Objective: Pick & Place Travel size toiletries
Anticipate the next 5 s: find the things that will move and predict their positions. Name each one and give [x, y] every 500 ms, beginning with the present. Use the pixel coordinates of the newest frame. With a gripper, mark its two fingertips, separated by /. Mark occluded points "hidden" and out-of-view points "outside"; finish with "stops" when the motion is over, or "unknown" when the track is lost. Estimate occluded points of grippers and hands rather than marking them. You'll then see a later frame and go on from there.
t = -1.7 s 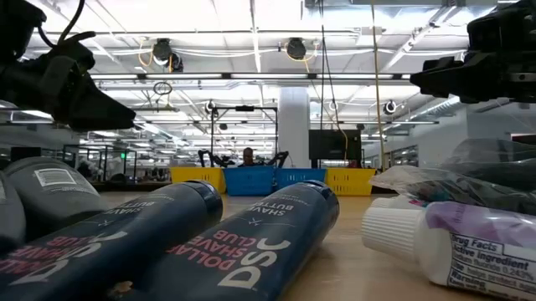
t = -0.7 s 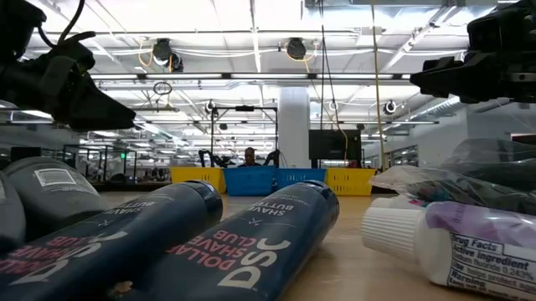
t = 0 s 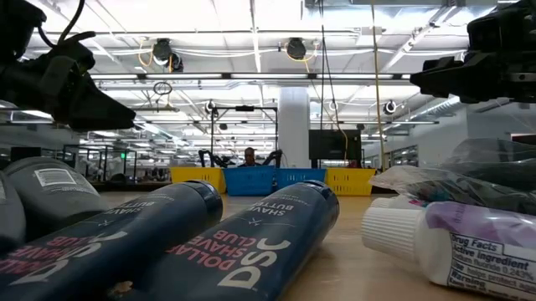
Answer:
gray bottle with barcode: [55, 203] [55, 203] [55, 203] [55, 203] [55, 203] [55, 203] [55, 203] [56, 203] [60, 202] [77, 200] [127, 196]
navy shave butter tube: [105, 238] [105, 238] [105, 238] [105, 238] [105, 238] [105, 238] [105, 238] [105, 238] [105, 238] [109, 239] [129, 242]
navy shave butter tube: [247, 244] [247, 244] [247, 244] [247, 244] [247, 244] [247, 244] [247, 244] [247, 244] [247, 244] [253, 244] [283, 246]
robot's left gripper: [136, 125]/[135, 117] [137, 125]/[136, 116] [143, 101]/[143, 84] [145, 86]/[136, 56] [136, 108]/[110, 75] [101, 129]/[44, 90] [64, 188]/outside [70, 202]/outside [83, 207]/outside [69, 202]/[12, 195] [59, 193]/[53, 192]
robot's right gripper: [424, 90]/[413, 90] [423, 84]/[413, 87] [421, 73]/[411, 77] [421, 72]/[411, 77] [416, 76]/[407, 81] [416, 75]/[407, 82] [416, 75]/[407, 82] [416, 75]/[407, 82] [416, 76]/[407, 83] [416, 80]/[407, 87] [417, 82]/[408, 88]

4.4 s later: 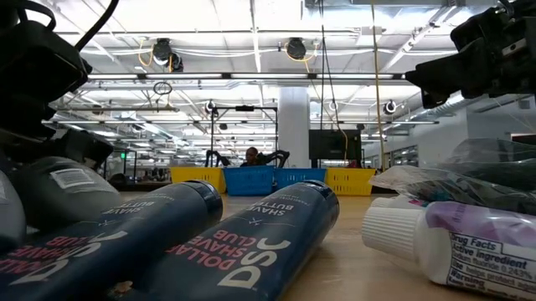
gray bottle with barcode: [67, 201] [117, 196] [158, 193] [165, 193] [174, 192] [174, 192] [173, 192] [171, 193] [169, 195] [163, 186] [167, 174]
navy shave butter tube: [105, 238] [125, 241] [141, 243] [141, 243] [141, 243] [141, 243] [141, 243] [142, 243] [148, 244] [157, 247] [157, 247]
navy shave butter tube: [247, 244] [277, 246] [301, 247] [301, 247] [301, 247] [301, 247] [301, 247] [301, 247] [310, 247] [322, 247] [322, 247]
robot's left gripper: [76, 204]/[6, 196] [65, 197]/[24, 193] [99, 187]/[85, 183] [141, 182]/[100, 177] [194, 90]/[153, 102] [197, 97]/[151, 105] [196, 135]/[142, 146] [205, 140]/[151, 152] [200, 175]/[142, 186] [197, 204]/[136, 213] [187, 208]/[133, 214]
robot's right gripper: [416, 81]/[407, 87] [417, 82]/[408, 88] [417, 82]/[408, 88] [417, 81]/[408, 88] [417, 84]/[409, 91] [419, 93]/[410, 99] stops

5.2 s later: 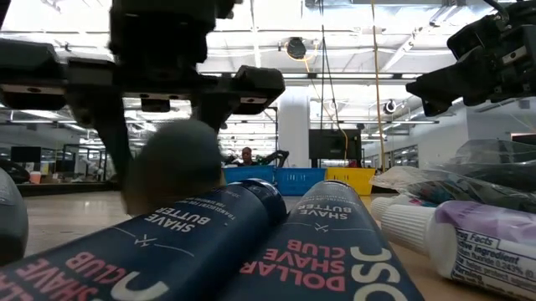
gray bottle with barcode: [173, 171] [251, 126] [302, 83] [315, 65] [312, 62] [304, 60] [300, 60] [304, 64] [307, 69] [307, 66] [305, 57]
robot's left gripper: [200, 202]/[151, 209] [246, 146]/[224, 152] [286, 89]/[283, 100] [300, 73]/[301, 84] [296, 69]/[298, 81] [289, 64]/[290, 77] [282, 65]/[283, 79] [277, 67]/[278, 81] [285, 60]/[285, 73] [282, 59]/[282, 72] [260, 36]/[264, 60]
robot's right gripper: [418, 93]/[409, 99] [418, 96]/[409, 103] [412, 60]/[404, 69] [392, 51]/[384, 63] [365, 36]/[353, 62] [330, 30]/[323, 57] [316, 40]/[314, 63] [315, 50]/[314, 65] [314, 64]/[316, 79] [315, 60]/[315, 71] [315, 54]/[315, 65]

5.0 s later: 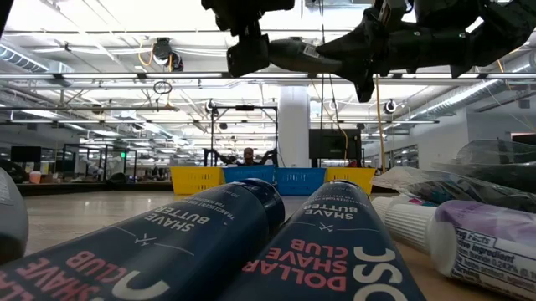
gray bottle with barcode: [305, 57] [308, 67] [317, 101] [301, 128] [305, 157] hidden hidden hidden hidden hidden hidden
robot's left gripper: [260, 36]/[264, 60] [256, 20]/[260, 41] [237, 65]/[245, 77] [225, 83]/[233, 92] [225, 84]/[235, 93] [226, 86]/[235, 94] [220, 95]/[227, 103] [161, 119]/[138, 115] [10, 96]/outside [32, 102]/outside [10, 130]/outside
robot's right gripper: [315, 54]/[315, 65] [314, 68]/[315, 76] [322, 99]/[325, 104] [306, 127]/[311, 129] [305, 153]/[311, 154] [303, 153]/[314, 156] [288, 137]/[295, 142] [291, 112]/[295, 118] stops

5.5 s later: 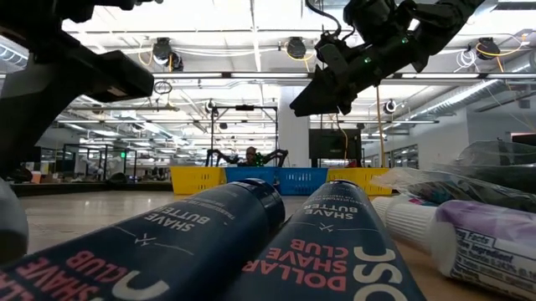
gray bottle with barcode: [5, 219] [6, 191] [25, 204] [81, 186] [136, 168] [187, 148] [220, 117] [234, 94] [248, 79] [271, 69] [272, 71]
navy shave butter tube: [157, 247] [157, 247] [157, 247] [169, 248] [180, 249] [189, 249] stops
navy shave butter tube: [327, 248] [327, 248] [327, 248] [336, 249] [346, 249] [353, 249] stops
robot's left gripper: outside outside outside [62, 272]/outside [74, 265]/outside [176, 148]/[156, 153] [211, 113]/[205, 122] [224, 89]/[224, 103] [236, 75]/[239, 90] [263, 63]/[267, 77] [263, 65]/[268, 79]
robot's right gripper: [291, 110]/[296, 116] [292, 112]/[297, 118] [294, 115]/[299, 121] [295, 117]/[299, 122] [295, 117]/[299, 122] [295, 116]/[299, 121] [294, 115]/[299, 122] [283, 77]/[284, 91] [280, 58]/[279, 75] stops

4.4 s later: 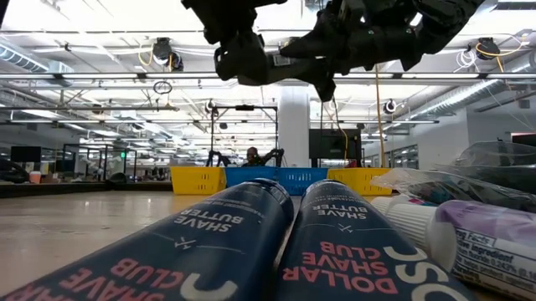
gray bottle with barcode: [271, 69] [272, 71] [272, 69] [271, 64] [270, 41] [279, 78] [295, 115] [300, 142] hidden hidden hidden
robot's left gripper: [262, 63]/[266, 77] [263, 65]/[268, 79] [261, 61]/[267, 78] [253, 54]/[259, 72] [238, 27]/[244, 41] [224, 10]/[230, 20] [219, 13]/[224, 21] stops
robot's right gripper: [280, 57]/[279, 73] [281, 62]/[280, 75] [280, 61]/[279, 72] [279, 59]/[278, 70] [280, 53]/[279, 63] [283, 74]/[285, 81] [302, 114]/[307, 116] [304, 137]/[310, 138] [300, 155]/[307, 156] [298, 158]/[310, 159] [288, 132]/[297, 136]

